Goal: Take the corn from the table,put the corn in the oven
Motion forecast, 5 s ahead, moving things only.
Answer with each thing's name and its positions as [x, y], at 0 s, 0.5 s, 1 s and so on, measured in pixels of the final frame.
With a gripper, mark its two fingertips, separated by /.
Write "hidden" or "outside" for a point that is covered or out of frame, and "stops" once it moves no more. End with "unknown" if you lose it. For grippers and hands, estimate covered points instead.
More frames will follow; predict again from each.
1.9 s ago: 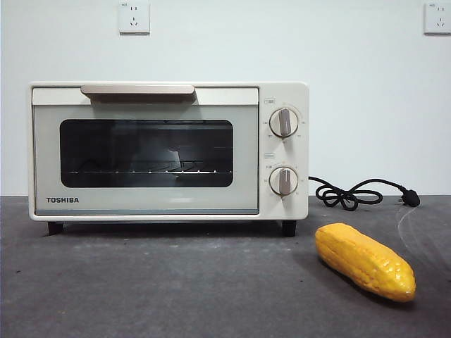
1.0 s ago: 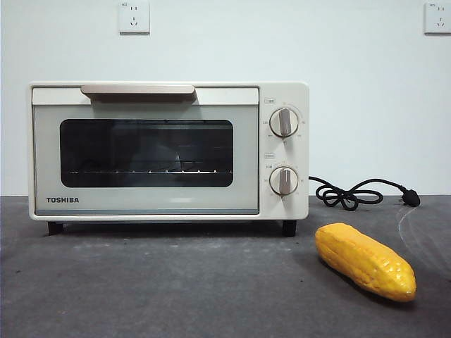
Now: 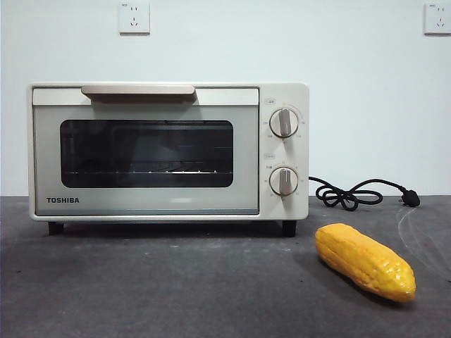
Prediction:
yellow corn cob: [365, 262] [365, 262] [365, 262] [365, 262] [365, 262] [362, 263] [341, 181] hidden hidden hidden hidden
left gripper: outside outside outside outside outside outside outside [119, 44]/[123, 40] [126, 72]/[130, 68] [133, 84]/[138, 81] [139, 108]/[144, 104]
right gripper: outside outside outside [330, 94]/[384, 112] [329, 186]/[385, 188] [327, 256]/[372, 248] [309, 178]/[343, 172] outside outside outside outside

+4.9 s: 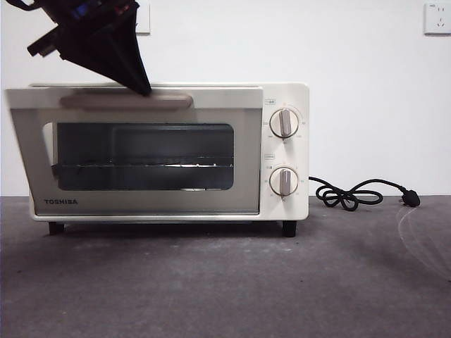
yellow corn cob: hidden hidden hidden hidden hidden [98, 29] [116, 96] [134, 135] [146, 151] [135, 162] [131, 163]
oven door with glass window: [140, 151] [134, 185] [131, 232] stops
left gripper: [145, 96]/[150, 92] [97, 191]/[105, 188] [100, 181]/[109, 178] outside outside outside outside outside outside outside outside
right gripper: outside outside outside outside outside [79, 28]/[109, 29] [102, 102]/[113, 83] [122, 145]/[124, 117] [134, 162]/[137, 130] [131, 170]/[134, 129] [80, 138]/[87, 100]

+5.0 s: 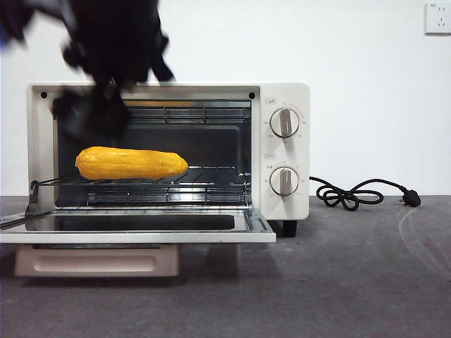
yellow corn cob: [131, 163] [131, 163] [131, 163] [131, 163] [131, 163] [131, 163] [131, 163] [131, 163] [131, 163] [134, 159] [142, 150]
oven door with glass window: [132, 228] [132, 228] [132, 228] [132, 228] [132, 228] [132, 228] [132, 228] [132, 228] [132, 228] [135, 214] [140, 164]
left gripper: outside outside outside outside [7, 84]/[12, 80] outside outside outside outside outside [22, 167]/[23, 162]

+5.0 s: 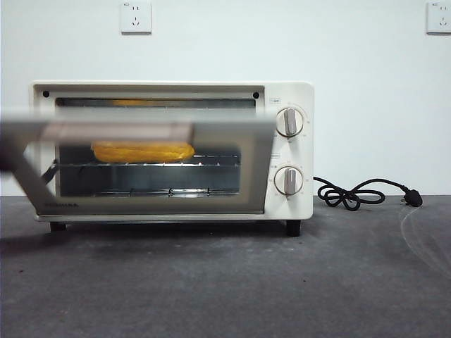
yellow corn cob: [142, 149] [149, 156] stops
oven door with glass window: [140, 165] [147, 153] stops
left gripper: [21, 170]/[23, 164] [38, 108]/[39, 104] [39, 49]/[41, 45] outside outside outside outside outside outside outside outside

